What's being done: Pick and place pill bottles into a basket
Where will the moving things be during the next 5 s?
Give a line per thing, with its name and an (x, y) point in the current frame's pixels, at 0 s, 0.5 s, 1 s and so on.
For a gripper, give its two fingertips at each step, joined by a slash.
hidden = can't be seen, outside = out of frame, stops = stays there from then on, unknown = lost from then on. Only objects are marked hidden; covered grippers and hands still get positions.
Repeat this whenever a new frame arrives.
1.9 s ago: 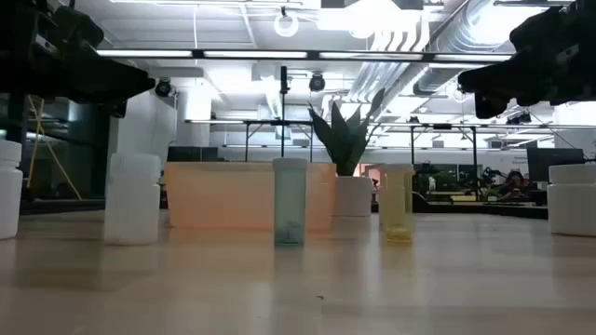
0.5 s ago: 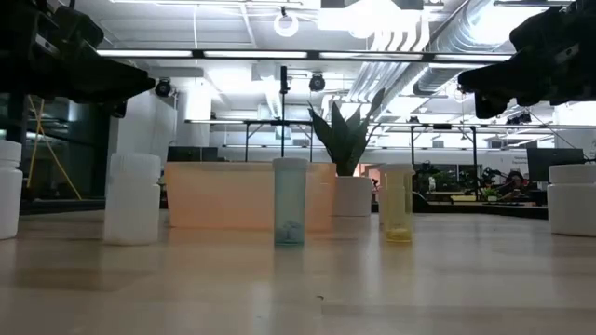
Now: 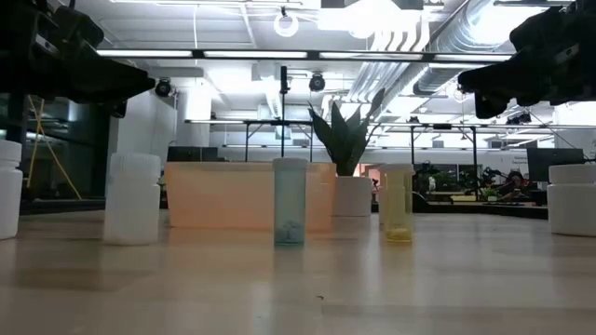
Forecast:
robot's right gripper: (460, 77)/(459, 78) (460, 77)/(459, 78) (460, 77)/(459, 78) (460, 77)/(459, 78) (460, 77)/(459, 77) (452, 73)/(451, 75) (435, 70)/(425, 86) (394, 102)/(386, 113) (384, 140)/(378, 143) (381, 167)/(377, 168) (385, 191)/(381, 188)

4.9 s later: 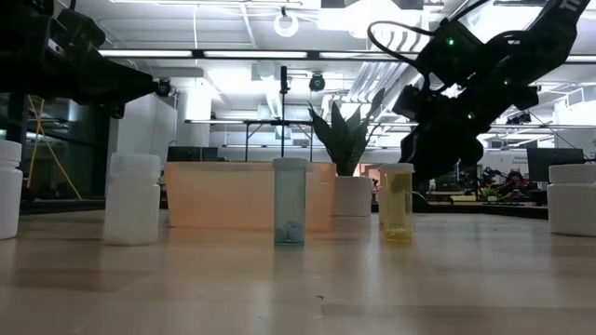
small white pill bottle: (392, 199) (392, 199) (360, 160) (329, 120) hidden hidden hidden hidden hidden hidden hidden
robot's right gripper: (385, 191)/(381, 188) (385, 191)/(381, 188) (363, 167)/(363, 166) (321, 106)/(323, 108) (292, 150)/(296, 152) (296, 166)/(300, 168) (300, 177)/(304, 179) (297, 177)/(304, 180) (319, 119)/(321, 133) (442, 78)/(431, 96) (555, 106)/(530, 119)

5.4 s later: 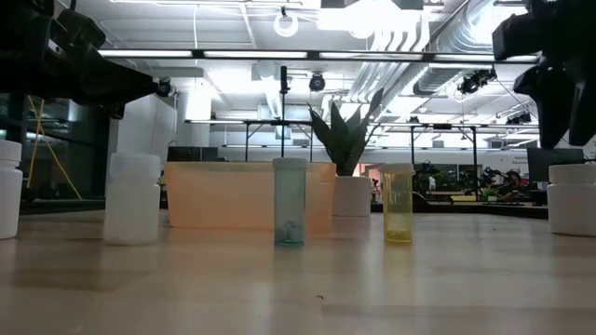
large white pill bottle: (574, 200) (574, 200) (574, 200) (566, 199) (520, 162) (414, 96) (333, 100) (308, 160) hidden hidden hidden
robot's right gripper: (575, 146)/(547, 149) (582, 174)/(554, 172) (584, 188)/(559, 184) (579, 186)/(561, 184) (556, 162)/(538, 163) (417, 65)/(407, 72) (330, 94)/(326, 98) (303, 146)/(300, 147) (309, 182)/(305, 181) (310, 182)/(306, 182) (296, 160)/(293, 162)

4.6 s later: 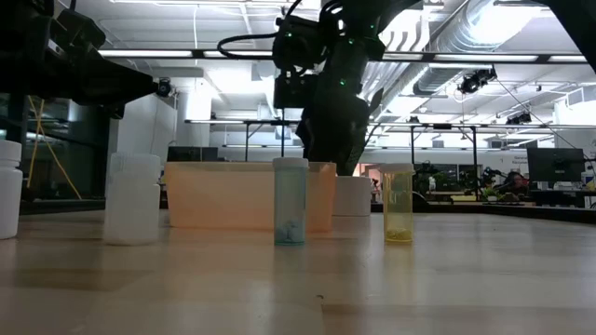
yellow pill vial: (398, 203) (398, 203) (398, 203) (398, 203) (398, 203) (398, 203) (398, 203) (390, 188) (360, 145) (309, 127) (300, 178)
robot's right gripper: (308, 180)/(304, 180) (285, 143)/(283, 146) (320, 74)/(299, 93) (371, 113)/(344, 125) (391, 157)/(364, 163) (391, 184)/(367, 189) (396, 210)/(372, 210) (395, 210)/(380, 211) (356, 149)/(344, 152) (298, 123)/(293, 124) (292, 179)/(289, 179)

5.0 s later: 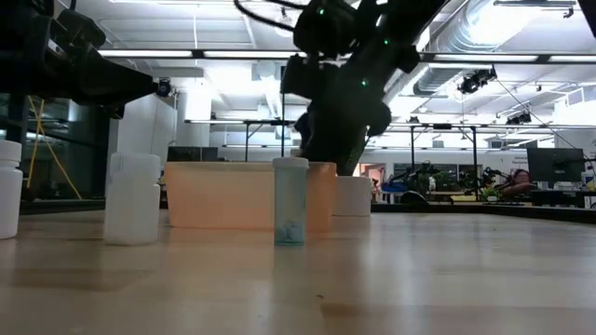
blue pill vial: (290, 202) (290, 202) (290, 202) (290, 202) (290, 202) (290, 202) (290, 202) (290, 202) (290, 202) (290, 202) (287, 186)
orange plastic basket: (250, 195) (273, 196) stops
robot's right gripper: (292, 179)/(289, 179) (296, 198)/(292, 198) (296, 198)/(291, 197) (247, 96)/(242, 106) (257, 73)/(244, 81) (273, 105)/(256, 113) (290, 161)/(265, 160) (294, 191)/(269, 186) (286, 195)/(264, 190) (281, 194)/(266, 191) (280, 185)/(270, 184)

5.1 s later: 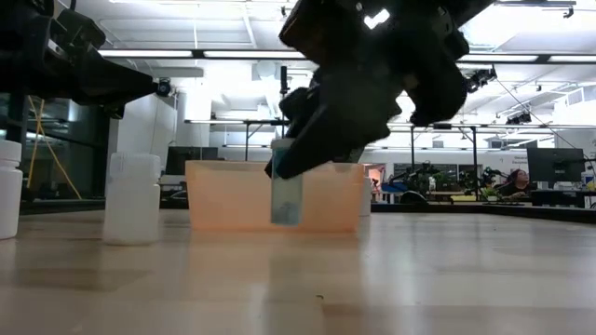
blue pill vial: (287, 181) (280, 172) (274, 163) (268, 155) hidden hidden hidden hidden hidden hidden hidden
robot's right gripper: (278, 172)/(269, 172) (270, 86)/(264, 89) (266, 117)/(265, 119) (260, 154)/(259, 155) (263, 167)/(261, 169) (264, 168)/(262, 170) (235, 108)/(233, 114) (223, 89)/(222, 93) (342, 66)/(336, 72) (460, 37)/(457, 41) (474, 81)/(470, 83)

